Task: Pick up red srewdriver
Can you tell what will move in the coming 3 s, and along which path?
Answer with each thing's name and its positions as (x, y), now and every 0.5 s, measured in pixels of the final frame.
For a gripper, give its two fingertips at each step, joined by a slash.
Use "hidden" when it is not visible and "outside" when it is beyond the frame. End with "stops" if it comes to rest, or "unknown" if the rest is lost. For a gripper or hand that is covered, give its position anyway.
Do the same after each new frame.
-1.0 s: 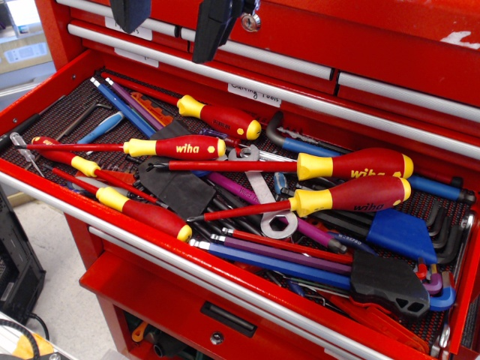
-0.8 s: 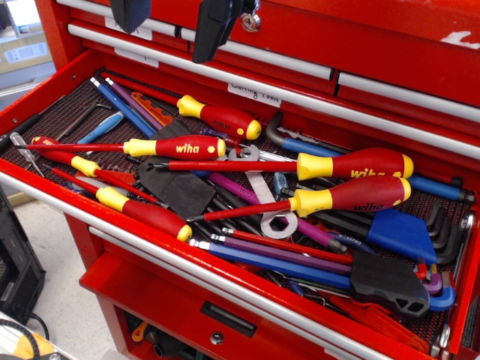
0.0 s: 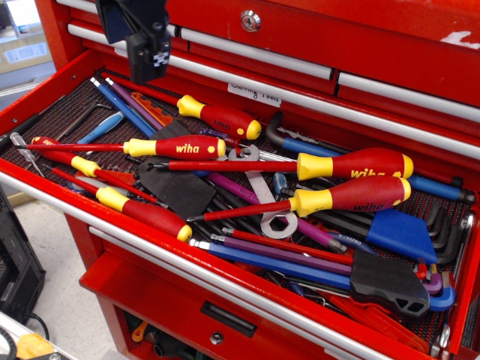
red and yellow screwdriver: (149, 148) (149, 147) (149, 147) (158, 138) (165, 130) (154, 123) (157, 43)
red tool drawer: (241, 193) (241, 193) (241, 193) (245, 186) (247, 181) stops
black robot gripper: (118, 47)/(144, 83) (126, 92)/(138, 123) (138, 124)/(145, 148) (146, 132)/(149, 157) (151, 140)/(151, 160) (142, 130)/(141, 144) (136, 55)/(136, 65)

